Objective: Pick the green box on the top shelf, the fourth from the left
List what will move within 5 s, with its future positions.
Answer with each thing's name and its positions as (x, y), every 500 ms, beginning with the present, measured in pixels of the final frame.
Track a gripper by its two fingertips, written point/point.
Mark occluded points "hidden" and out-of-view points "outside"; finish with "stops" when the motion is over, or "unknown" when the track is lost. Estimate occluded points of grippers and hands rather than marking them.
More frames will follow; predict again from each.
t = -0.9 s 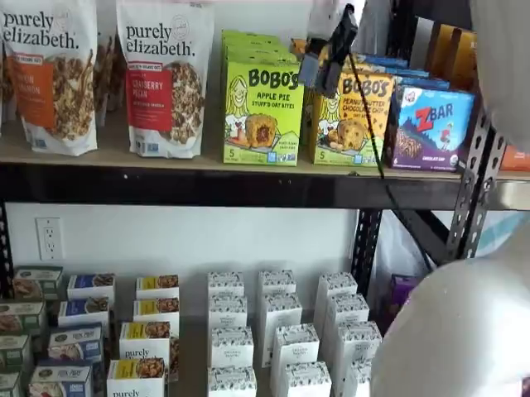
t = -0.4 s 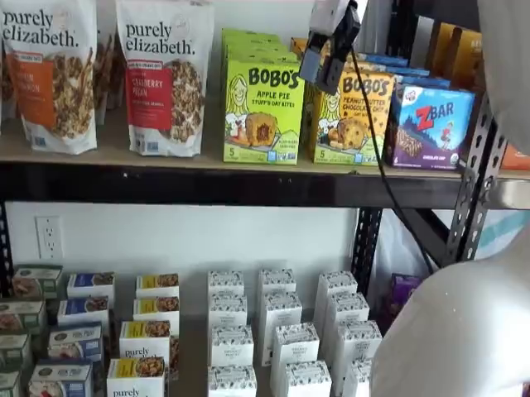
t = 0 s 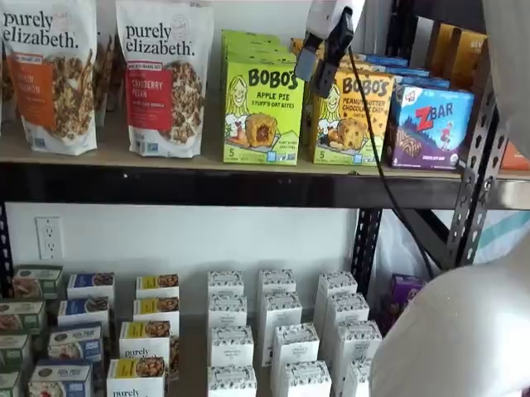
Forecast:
black two-finger gripper: (301, 78)/(320, 95) (292, 69)/(305, 92) (284, 58)/(294, 84) (284, 52)/(291, 79) (283, 45)/(289, 74) (284, 51)/(291, 79) (285, 57)/(294, 83) (284, 60)/(293, 86) (282, 63)/(291, 90) (282, 66)/(290, 93) (282, 68)/(289, 97)

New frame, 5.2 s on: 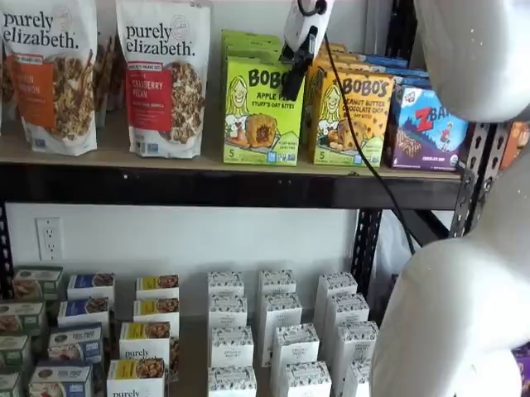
green Bobo's apple pie box: (263, 112) (263, 112) (263, 112) (263, 112) (261, 110) (261, 109) (263, 106) (266, 104) (273, 106) (281, 112) (292, 123)
black two-finger gripper: (282, 69)/(289, 98) (282, 70)/(289, 98) (282, 72)/(288, 98) (282, 73)/(287, 98) (282, 75)/(285, 97) (282, 75)/(284, 96) (284, 71)/(287, 93) (287, 67)/(290, 89) (293, 68)/(296, 90) (301, 73)/(306, 96) (313, 84)/(318, 107)

